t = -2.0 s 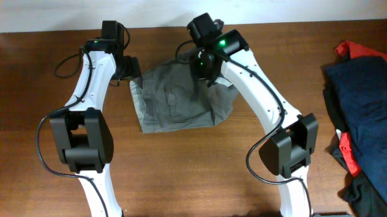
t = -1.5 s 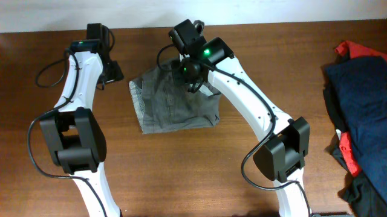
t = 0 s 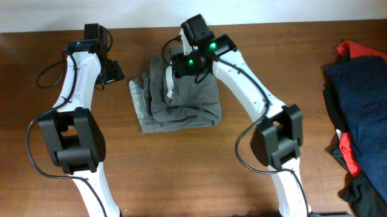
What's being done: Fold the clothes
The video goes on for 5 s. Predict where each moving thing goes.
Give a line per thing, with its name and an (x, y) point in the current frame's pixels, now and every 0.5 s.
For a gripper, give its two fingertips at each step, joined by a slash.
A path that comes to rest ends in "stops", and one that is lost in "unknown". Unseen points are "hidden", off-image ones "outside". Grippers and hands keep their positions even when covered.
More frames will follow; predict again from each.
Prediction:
gray shorts: (178, 93) (178, 93) (178, 93) (176, 95) (171, 99) (162, 105) (152, 112) stops
robot's left gripper: (87, 88)/(114, 79) (87, 88)/(114, 79) (87, 88)/(114, 79) (87, 87)/(114, 78) (87, 87)/(114, 78) (87, 87)/(114, 78) (87, 87)/(114, 78) (91, 87)/(118, 79) (124, 83)/(152, 82) (139, 97)/(163, 95) (145, 107)/(165, 104)
robot's right gripper: (172, 71)/(189, 68) (169, 82)/(182, 79) (168, 88)/(179, 85) (173, 89)/(173, 89) (164, 97)/(164, 97) (158, 89)/(158, 89) (146, 98)/(147, 98) (145, 105)/(170, 93) (219, 66)/(245, 66) (241, 64)/(267, 67) (240, 64)/(266, 67)

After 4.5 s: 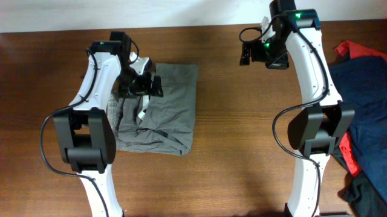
gray shorts: (155, 112) (155, 112) (155, 112) (153, 110) (148, 109) (143, 109) (139, 109) (134, 110) (131, 111) (128, 112) (124, 113)
robot's left gripper: (139, 97)/(163, 95) (145, 107)/(165, 104) (155, 105)/(155, 105) (153, 94)/(153, 94) (149, 89)/(149, 89) (141, 90)/(141, 90) (125, 92)/(125, 92) (124, 98)/(124, 98) (119, 98)/(119, 98) (114, 100)/(114, 100) (113, 99)/(113, 99)
robot's right gripper: (241, 64)/(267, 67) (240, 64)/(266, 67) (240, 64)/(266, 67) (242, 64)/(268, 67) (239, 68)/(265, 70) (236, 70)/(261, 73) (232, 70)/(256, 73) (192, 76)/(214, 75) (171, 87)/(189, 85) (151, 103)/(169, 100) (136, 114)/(153, 110)

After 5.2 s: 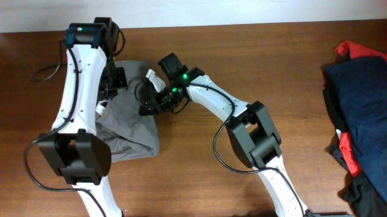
gray shorts: (122, 113) (127, 109) (145, 100) (158, 95) (148, 99) (138, 103) (130, 107) (130, 107) (131, 108) stops
robot's left gripper: (110, 98)/(110, 98) (116, 98)/(116, 98) (144, 91)/(144, 91) (142, 90)/(142, 90) (143, 99)/(143, 99) (88, 108)/(88, 108) (80, 109)/(95, 106) (107, 104)/(107, 104) (122, 124)/(122, 124) (115, 114)/(115, 114) (87, 95)/(102, 90)
robot's right gripper: (141, 113)/(148, 112) (156, 101)/(156, 101) (184, 86)/(185, 86) (188, 88)/(188, 88) (191, 92)/(193, 92) (218, 83)/(234, 84) (217, 83)/(233, 84) (214, 76)/(219, 77) (203, 70)/(206, 70) (191, 55)/(193, 55) (145, 72)/(147, 71)

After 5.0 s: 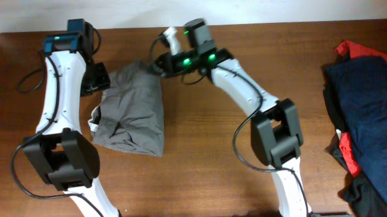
gray shorts: (131, 110) (131, 112) (134, 111) (143, 102) (143, 102) (143, 103) (149, 100) (152, 98) (152, 98) (146, 98) (137, 98)
robot's left gripper: (87, 95)/(102, 90) (78, 97)/(95, 90) (79, 97)/(96, 89) (81, 97)/(98, 88) (95, 85)/(112, 79) (92, 83)/(110, 77) (92, 84)/(110, 77) (112, 73)/(125, 70) (150, 88)/(150, 88) (142, 97)/(142, 97) (133, 89)/(133, 89)
robot's right gripper: (145, 72)/(147, 71) (129, 77)/(131, 77) (138, 88)/(142, 89) (165, 68)/(168, 68) (158, 68)/(161, 70) (133, 115)/(137, 116) (150, 119)/(152, 119) (151, 80)/(156, 82) (228, 45)/(230, 50) (235, 57)/(240, 61) (232, 60)/(238, 63)

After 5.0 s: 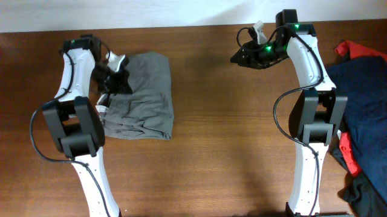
robot's left gripper: (133, 89)/(133, 89) (135, 63)/(135, 63) (141, 72)/(141, 72) (131, 58)/(131, 58) (126, 58)/(126, 58) (110, 80)/(110, 80) (138, 111)/(138, 111) (125, 133)/(125, 133) (119, 89)/(119, 89) (129, 92)/(129, 92) (106, 97)/(106, 97)

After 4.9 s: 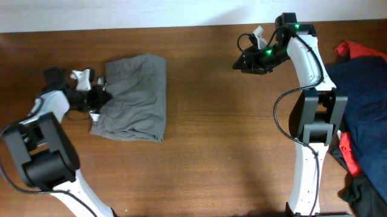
robot's left gripper: (112, 97)/(112, 97) (113, 74)/(113, 74) (153, 94)/(153, 94) (160, 132)/(160, 132) (151, 98)/(151, 98) (144, 64)/(144, 64) (150, 73)/(151, 73) (144, 47)/(145, 47) (161, 83)/(161, 83) (164, 95)/(164, 95) (164, 87)/(164, 87)

